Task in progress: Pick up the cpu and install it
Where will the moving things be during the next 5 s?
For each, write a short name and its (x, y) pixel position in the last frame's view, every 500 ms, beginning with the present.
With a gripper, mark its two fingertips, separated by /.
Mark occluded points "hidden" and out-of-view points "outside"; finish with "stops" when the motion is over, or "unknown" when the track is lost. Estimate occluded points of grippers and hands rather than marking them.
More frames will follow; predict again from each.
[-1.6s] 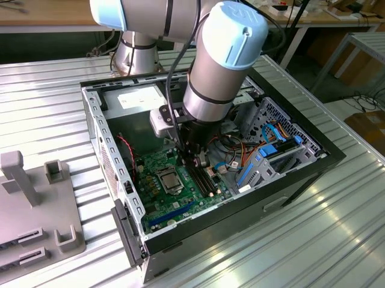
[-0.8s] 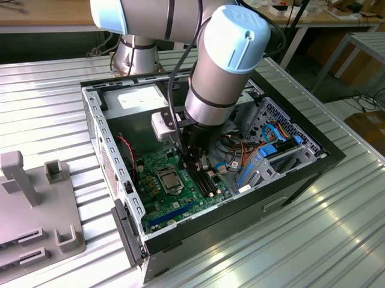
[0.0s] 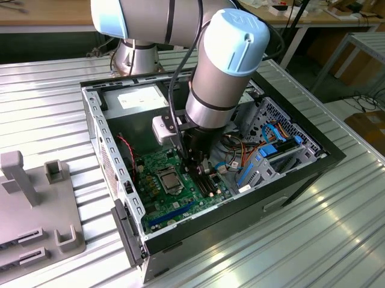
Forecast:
gripper: (185, 171)/(185, 172) (185, 174)/(186, 175) (185, 176)/(186, 176) (186, 176)/(186, 177) (186, 176)/(186, 177) (187, 178)/(187, 178) (187, 179)/(188, 179) (187, 180)/(187, 180) stops

